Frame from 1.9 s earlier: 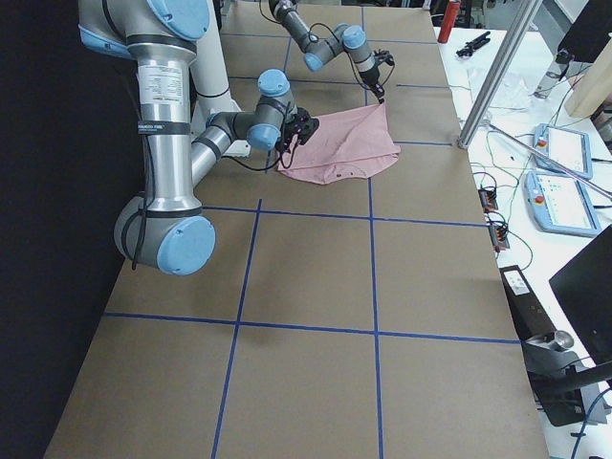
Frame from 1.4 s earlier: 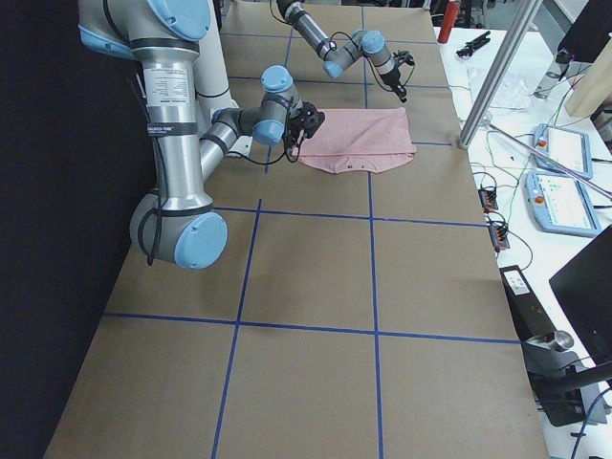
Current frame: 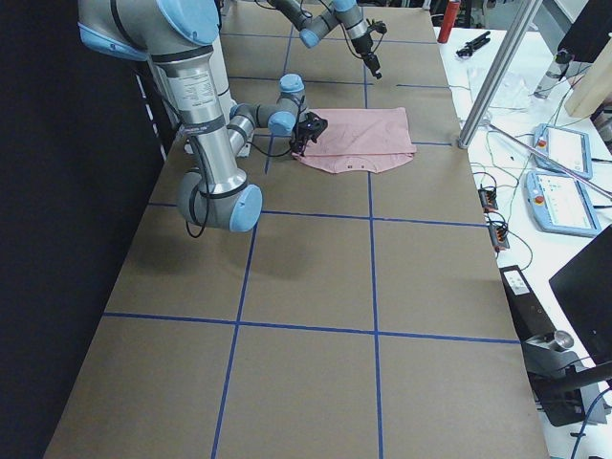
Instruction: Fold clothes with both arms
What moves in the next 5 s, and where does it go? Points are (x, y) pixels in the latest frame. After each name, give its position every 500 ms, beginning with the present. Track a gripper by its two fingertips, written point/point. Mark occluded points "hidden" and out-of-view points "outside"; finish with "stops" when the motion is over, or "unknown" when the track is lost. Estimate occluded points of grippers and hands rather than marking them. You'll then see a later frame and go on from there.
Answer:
pink shirt: (356, 140) (356, 140) (356, 140) (356, 140) (355, 140) (354, 140) (353, 140) (352, 141) (352, 141) (347, 142) (342, 143)
robot's left gripper: (376, 77)/(380, 80) (376, 78)/(380, 80) (376, 78)/(380, 80) (376, 78)/(380, 80) (362, 85)/(368, 87) (310, 97)/(316, 101) (292, 105)/(298, 109) (290, 108)/(295, 113) (290, 111)/(294, 115) (291, 113)/(291, 113) (288, 103)/(288, 103)
robot's right gripper: (314, 143)/(303, 156) (308, 147)/(298, 159) (307, 150)/(297, 160) (303, 155)/(302, 156) (303, 151)/(303, 152) (298, 147)/(297, 148) (297, 147)/(297, 148) (297, 147)/(296, 147) (297, 147)/(296, 147) (297, 147)/(296, 147) (289, 145)/(289, 145)

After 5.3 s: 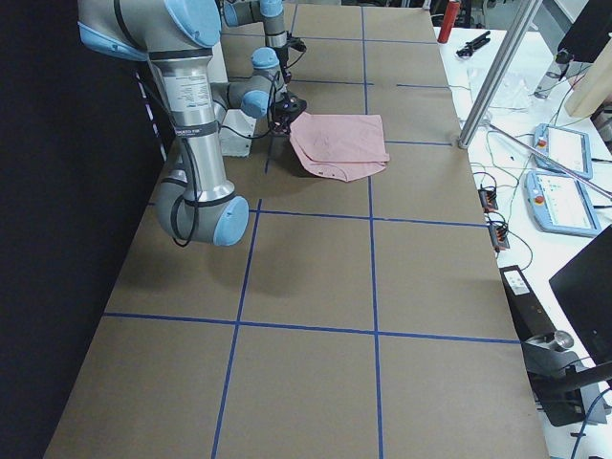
pink shirt: (338, 144) (348, 145) (354, 146) stops
robot's left gripper: (286, 93)/(286, 93) (327, 89)/(327, 89) (357, 99)/(358, 99) (368, 104)/(368, 104) (383, 102)/(385, 104) (384, 90)/(386, 93) (386, 55)/(385, 58) (386, 9)/(384, 12) outside outside outside
robot's right gripper: (291, 133)/(291, 134) (341, 135)/(341, 135) (368, 142)/(368, 142) (377, 148)/(376, 149) (408, 155)/(401, 165) (415, 164)/(406, 182) (422, 213)/(422, 236) (419, 258)/(425, 288) (391, 276)/(395, 309) (380, 274)/(383, 308) (371, 280)/(374, 313)

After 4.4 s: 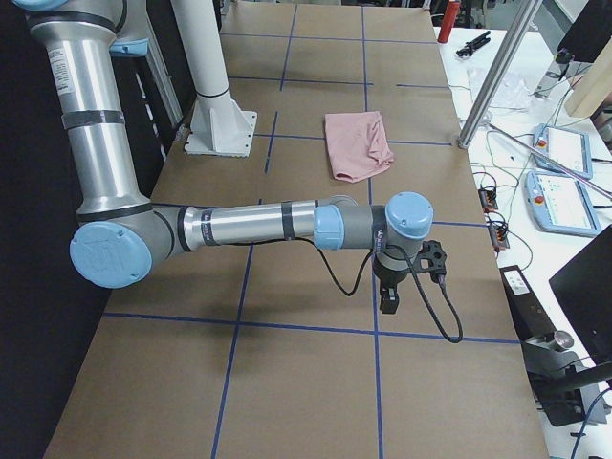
robot's right gripper: (381, 274)/(385, 307) (374, 277)/(377, 311) (364, 285)/(367, 319) (362, 264)/(363, 294) (362, 255)/(362, 286) stops

